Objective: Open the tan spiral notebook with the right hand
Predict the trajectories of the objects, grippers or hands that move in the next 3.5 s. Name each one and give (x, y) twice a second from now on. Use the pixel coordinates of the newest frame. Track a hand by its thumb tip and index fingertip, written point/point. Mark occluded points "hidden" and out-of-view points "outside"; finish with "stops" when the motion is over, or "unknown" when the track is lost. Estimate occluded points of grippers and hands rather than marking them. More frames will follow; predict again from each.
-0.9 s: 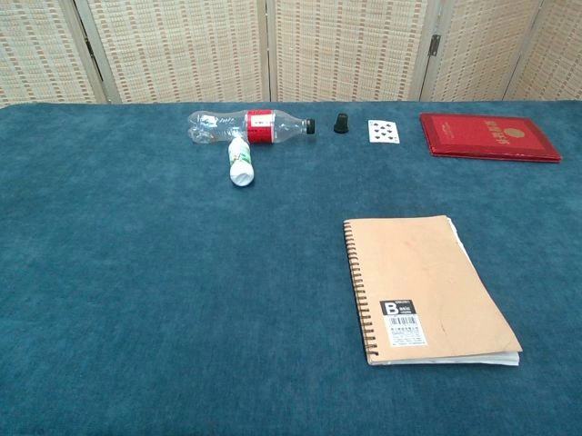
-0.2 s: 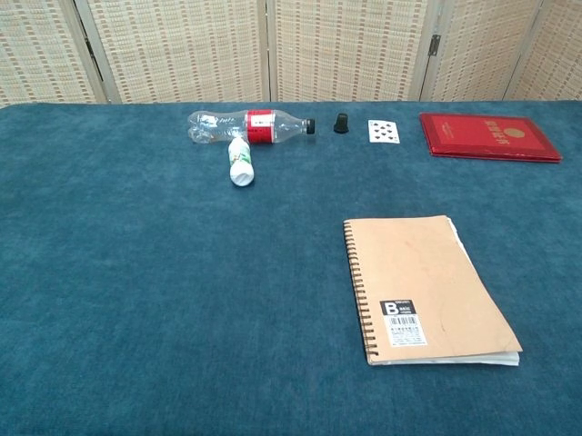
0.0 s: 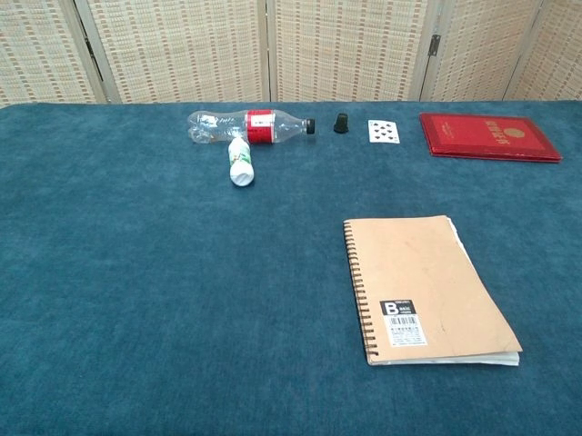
tan spiral notebook: (423, 293) (423, 293) (423, 293) (423, 293) (420, 293) (406, 288) (368, 270) (305, 265)
right robot hand: outside (576, 312)/(510, 203) (524, 307)/(468, 211) (503, 302)/(452, 217) (481, 301)/(439, 219) (470, 292)/(433, 207) (408, 256)/(363, 158) (299, 241)/(255, 147)

